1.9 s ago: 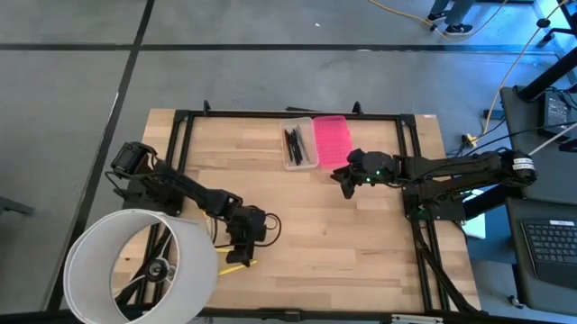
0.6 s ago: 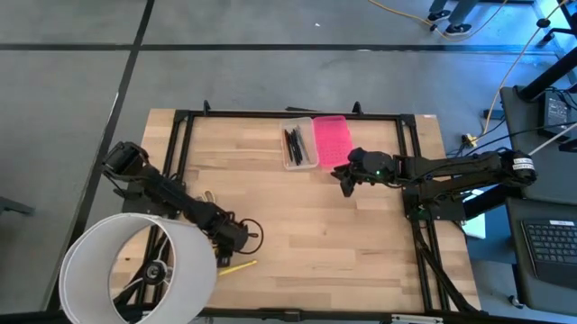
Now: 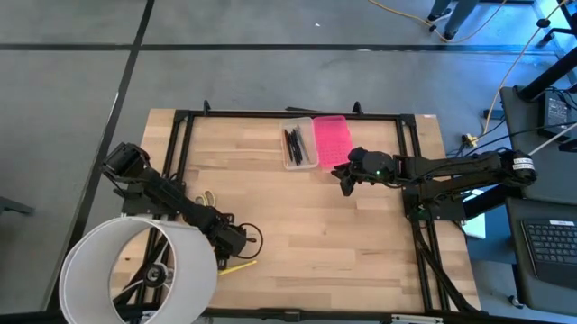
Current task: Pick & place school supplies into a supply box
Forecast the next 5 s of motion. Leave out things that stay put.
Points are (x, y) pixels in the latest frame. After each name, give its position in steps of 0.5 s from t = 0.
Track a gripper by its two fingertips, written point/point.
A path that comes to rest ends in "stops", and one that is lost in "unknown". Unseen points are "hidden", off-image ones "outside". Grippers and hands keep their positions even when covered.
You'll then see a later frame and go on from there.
yellow pencil: hidden hidden hidden (225, 235) (248, 215) (276, 179) (299, 151) stops
robot's left gripper: (230, 244)/(228, 255) (229, 241)/(227, 250) (230, 240)/(229, 244) (240, 241)/(239, 244) (264, 218)/(264, 221) (297, 178)/(296, 181) (313, 155)/(312, 158) stops

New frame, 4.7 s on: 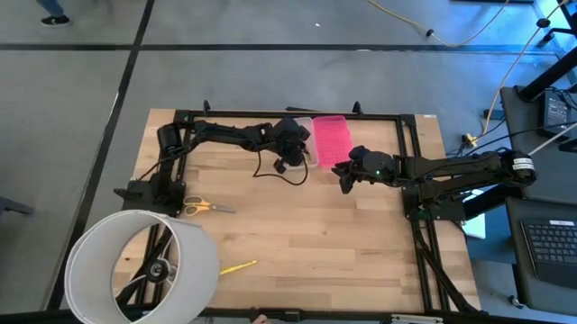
robot's left gripper: (309, 154)/(305, 158) (313, 168)/(312, 174) (305, 228)/(303, 233) (280, 242)/(279, 253) (262, 251)/(261, 265) (264, 261)/(261, 273) (251, 259)/(248, 269) (244, 258)/(242, 270) (247, 251)/(248, 263) (248, 257)/(247, 264) (237, 273)/(237, 273)

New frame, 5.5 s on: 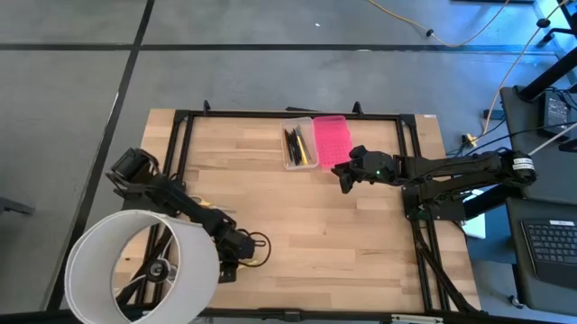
yellow pencil: (237, 267) (237, 260) (236, 252) (235, 244) stops
robot's left gripper: (234, 275)/(234, 275) (235, 265)/(235, 265) (240, 254)/(240, 254) (238, 244)/(238, 244) (239, 243)/(239, 243) (248, 243)/(248, 246) (237, 219)/(241, 229) (232, 228)/(236, 238) (230, 233)/(234, 242) stops

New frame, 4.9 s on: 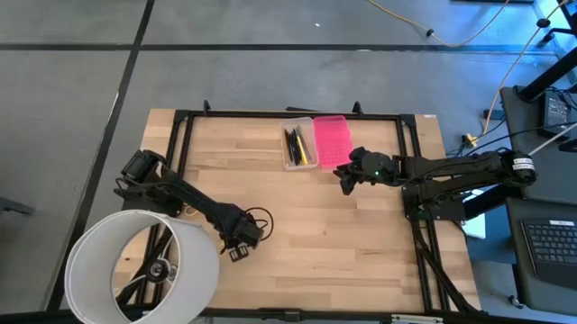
yellow pencil: (236, 240) hidden hidden hidden (301, 144) stops
robot's left gripper: (231, 237)/(232, 240) (247, 231)/(249, 234) (291, 180)/(292, 182) (301, 140)/(303, 141) (303, 147)/(305, 147) (302, 147)/(304, 147) (302, 147)/(304, 146) (307, 145)/(314, 146) (301, 154)/(305, 159) (260, 179)/(260, 187) (225, 188)/(227, 195)

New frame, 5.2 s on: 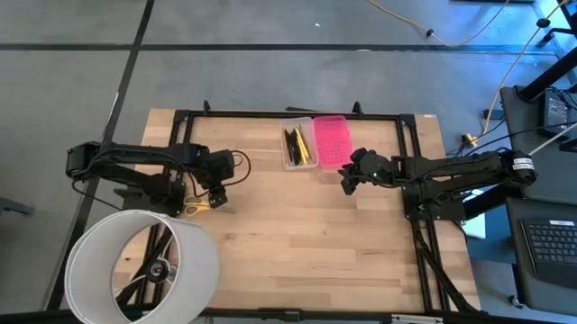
yellow-handled scissors: (208, 207) (208, 207) (208, 207) (208, 207) (208, 207) (220, 209) (231, 211) (240, 212) stops
robot's left gripper: (221, 190)/(224, 197) (207, 194)/(211, 200) (197, 201)/(200, 207) (197, 200)/(199, 207) (195, 203)/(197, 210) (191, 207)/(193, 214) (213, 210)/(215, 216) (224, 210)/(227, 216) (223, 202)/(224, 209) (224, 203)/(224, 209) (223, 205)/(224, 216)

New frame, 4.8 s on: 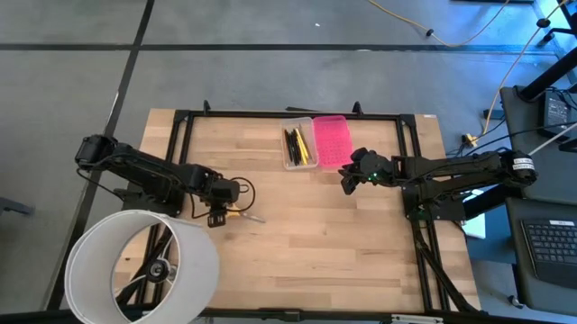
yellow-handled scissors: (239, 212) (239, 212) (239, 212) (239, 213) (240, 214) (247, 211) (272, 191) (292, 142) (304, 131) (301, 137) (299, 139)
robot's left gripper: (225, 204)/(225, 212) (224, 204)/(226, 217) (224, 201)/(224, 215) (223, 204)/(223, 216) (223, 207)/(222, 216) (225, 209)/(225, 213) (255, 191)/(256, 195) (276, 151)/(278, 154) (292, 146)/(295, 148) (291, 153)/(294, 154) (290, 153)/(294, 154)

